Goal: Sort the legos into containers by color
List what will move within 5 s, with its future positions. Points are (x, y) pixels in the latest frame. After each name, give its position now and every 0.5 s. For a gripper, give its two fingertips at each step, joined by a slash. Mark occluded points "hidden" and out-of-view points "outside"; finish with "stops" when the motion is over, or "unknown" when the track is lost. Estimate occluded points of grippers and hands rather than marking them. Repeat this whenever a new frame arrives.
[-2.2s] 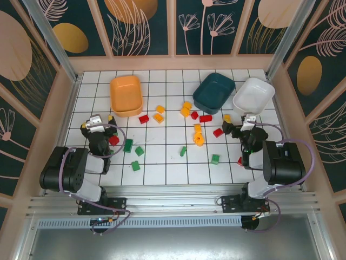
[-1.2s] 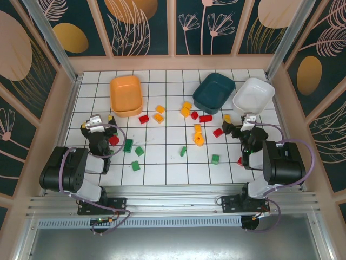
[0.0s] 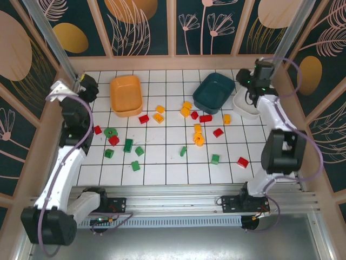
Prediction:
orange bin: (126, 96) (126, 96) (126, 96) (127, 96) (128, 96) (130, 97) (135, 97) stops
dark teal bin: (214, 93) (213, 93) (213, 93) (209, 91) (196, 87) (181, 84) (170, 90) (171, 95) stops
small yellow lego brick: (160, 109) (160, 109) (160, 109) (160, 109) (160, 109) (160, 109) (158, 112) (156, 115) stops
rounded yellow lego brick: (187, 106) (187, 106) (187, 106) (187, 106) (186, 107) (184, 108) (183, 111) (184, 114) stops
yellow square lego brick: (185, 112) (185, 112) (185, 112) (185, 112) (184, 113) (183, 115) (184, 117) (187, 121) stops
robot's left gripper: (70, 89)/(84, 76) (116, 86)/(127, 81) (129, 95)/(140, 92) (129, 99)/(139, 96) (135, 99)/(141, 98) (143, 100)/(143, 100) (149, 104)/(149, 104) (141, 100)/(148, 100) (113, 97)/(122, 94) (116, 105)/(123, 103) (119, 100)/(123, 99)
robot's right gripper: (241, 73)/(248, 77) (226, 94)/(232, 98) (221, 95)/(226, 99) (219, 98)/(221, 100) (213, 92)/(214, 93) (194, 87)/(195, 88) (184, 92)/(185, 93) (187, 96)/(188, 96) (183, 94)/(190, 95) (252, 94)/(262, 102) (254, 110)/(262, 117)

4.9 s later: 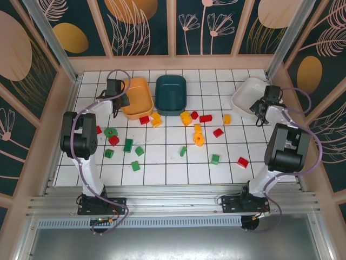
white bin: (252, 98) (250, 97) (236, 94) (219, 91) (203, 88) (201, 92) stops
robot's left gripper: (119, 100)/(123, 100) (119, 98)/(123, 97) (123, 92)/(126, 92) (114, 88)/(121, 87) (120, 100)/(127, 97) (124, 94)/(130, 91) (124, 95)/(131, 92) (109, 84)/(121, 77) (130, 121)/(139, 115) (131, 119)/(140, 112) (132, 120)/(140, 112)
robot's right gripper: (256, 109)/(264, 116) (255, 111)/(257, 113) (245, 103)/(246, 103) (217, 96)/(218, 96) (215, 97)/(216, 98) (215, 101)/(216, 102) (213, 102)/(218, 104) (223, 95)/(234, 99) (222, 113)/(232, 116) (223, 119)/(229, 120) (206, 94)/(212, 95)

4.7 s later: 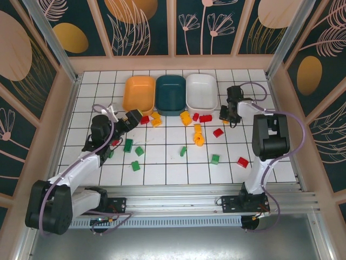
yellow lego brick: (225, 119) hidden (193, 93) (193, 93) (193, 93) (193, 93) (193, 93) (193, 93) hidden hidden (193, 93)
green square lego brick: (215, 159) (215, 159) (215, 159) (215, 159) (214, 161) (212, 162) (208, 159) hidden hidden (178, 105) (178, 106)
robot's left gripper: (132, 119)/(141, 112) (131, 119)/(140, 111) (136, 122)/(144, 115) (151, 128)/(159, 125) (156, 135)/(163, 130) (154, 136)/(161, 133) (152, 135)/(160, 133) (143, 134)/(153, 129) (129, 130)/(139, 121) (133, 127)/(142, 120) (159, 132)/(168, 129)
robot's right gripper: (223, 117)/(228, 119) (197, 87)/(202, 88) (193, 86)/(202, 87) (209, 124)/(222, 126) (206, 152)/(218, 155) (208, 158)/(219, 161) (207, 158)/(215, 161) (196, 135)/(203, 137) (176, 96)/(183, 97) (172, 91)/(184, 91) (242, 138)/(254, 148)

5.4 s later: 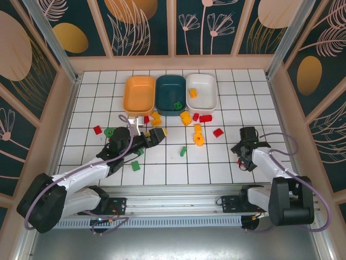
red lego brick: (243, 162) (223, 152) (221, 153) (221, 153) hidden hidden hidden (145, 109) stops
yellow flower-shaped lego: (199, 140) (199, 140) (199, 140) (199, 140) (199, 140) (199, 140) (199, 140) (199, 140) (199, 140) (199, 137) (200, 130)
robot's left gripper: (157, 134)/(166, 131) (156, 134)/(165, 132) (155, 135)/(165, 132) (152, 132)/(163, 129) (145, 131)/(158, 125) (120, 134)/(128, 120) (119, 134)/(128, 122) (126, 131)/(134, 122) (154, 137)/(164, 132) (155, 130)/(164, 125) (144, 126)/(157, 120)
robot's right gripper: (238, 152)/(248, 164) (214, 137)/(226, 145) (215, 148)/(228, 154) (218, 151)/(227, 154) (206, 135)/(214, 138) (150, 102)/(157, 102) (136, 100)/(146, 98) (158, 104)/(169, 103) (193, 141)/(207, 141) (196, 138)/(205, 137) (198, 127)/(205, 127)

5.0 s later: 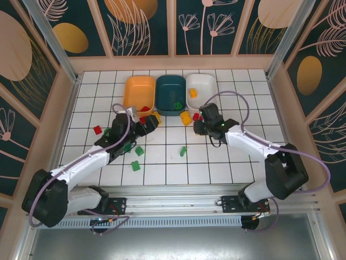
yellow flower-shaped lego: (200, 129) (203, 101) (203, 97) stops
thin green lego piece: (183, 151) (183, 151) (183, 151) (183, 151) (183, 151) hidden hidden hidden (175, 99) stops
robot's left gripper: (143, 126)/(156, 119) (129, 141)/(142, 131) (128, 142)/(140, 132) (125, 143)/(139, 134) (124, 146)/(137, 137) (118, 127)/(131, 117) (131, 129)/(144, 121) (130, 129)/(143, 122) (150, 136)/(161, 130) stops
robot's right gripper: (198, 126)/(205, 126) (203, 94)/(209, 95) (197, 86)/(208, 87) (182, 138)/(195, 141) (182, 148)/(185, 149) (172, 103)/(175, 103) (171, 94)/(178, 94) (182, 98)/(193, 98) (203, 121)/(218, 121) (199, 120)/(213, 119) (201, 118)/(214, 118)

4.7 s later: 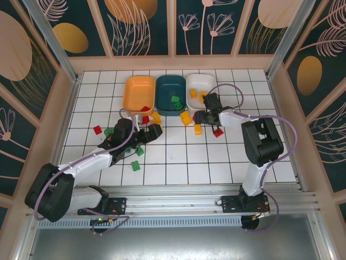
robot's left gripper: (150, 134)/(162, 129) (150, 134)/(161, 129) (149, 133)/(161, 128) (112, 126)/(122, 114) (116, 139)/(124, 126) (119, 139)/(126, 126) (113, 143)/(122, 134) (121, 142)/(133, 136) (122, 146)/(134, 143) (127, 144)/(131, 143) (146, 104)/(150, 103)
robot's right gripper: (199, 119)/(213, 118) (201, 118)/(214, 118) (204, 119)/(215, 119) (171, 107)/(182, 106) (136, 103)/(146, 100) (143, 102)/(155, 99) (171, 124)/(184, 121) (187, 115)/(200, 115) (185, 117)/(197, 117) (185, 118)/(197, 118) (204, 115)/(216, 117)

